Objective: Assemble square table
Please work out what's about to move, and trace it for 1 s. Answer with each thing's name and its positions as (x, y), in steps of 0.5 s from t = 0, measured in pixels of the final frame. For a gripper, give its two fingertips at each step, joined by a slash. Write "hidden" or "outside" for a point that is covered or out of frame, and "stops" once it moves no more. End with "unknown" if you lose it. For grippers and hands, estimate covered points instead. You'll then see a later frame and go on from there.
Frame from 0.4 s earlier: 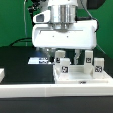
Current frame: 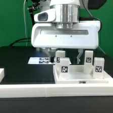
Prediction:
gripper: (54, 62)/(75, 63) (56, 63)/(71, 63) (55, 62)/(64, 63)

